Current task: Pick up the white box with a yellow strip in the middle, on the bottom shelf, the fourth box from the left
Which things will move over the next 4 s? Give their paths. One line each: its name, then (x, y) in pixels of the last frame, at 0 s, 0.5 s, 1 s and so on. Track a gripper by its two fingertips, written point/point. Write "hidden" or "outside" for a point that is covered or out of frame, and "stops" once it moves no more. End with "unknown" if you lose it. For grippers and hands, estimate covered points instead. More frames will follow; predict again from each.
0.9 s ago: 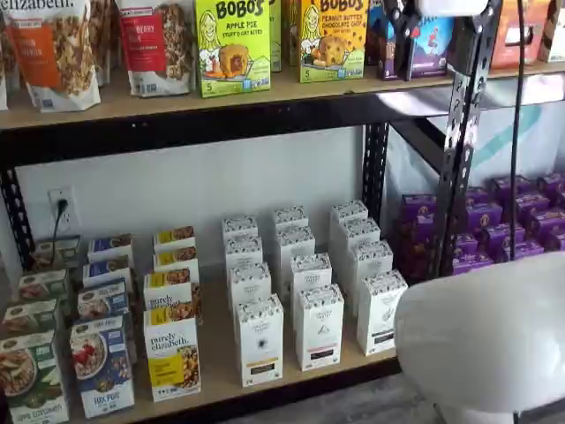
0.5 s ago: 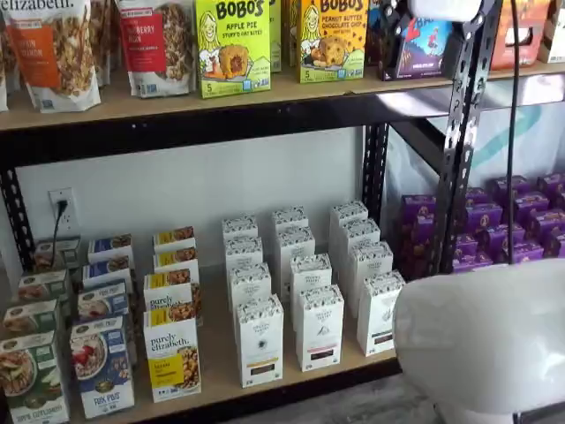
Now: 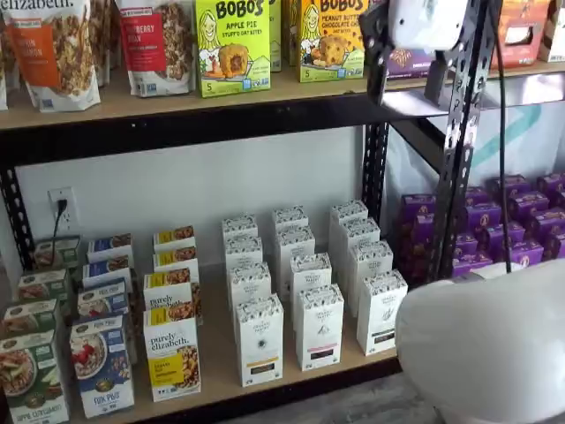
gripper: (377, 97)/(430, 97) (357, 139)/(408, 134) (335, 174)/(385, 168) (314, 213)/(362, 204) (290, 238)/(336, 230) (282, 250)/(326, 241) (275, 269)/(315, 260) (275, 279)/(313, 271) (270, 296)/(306, 288)

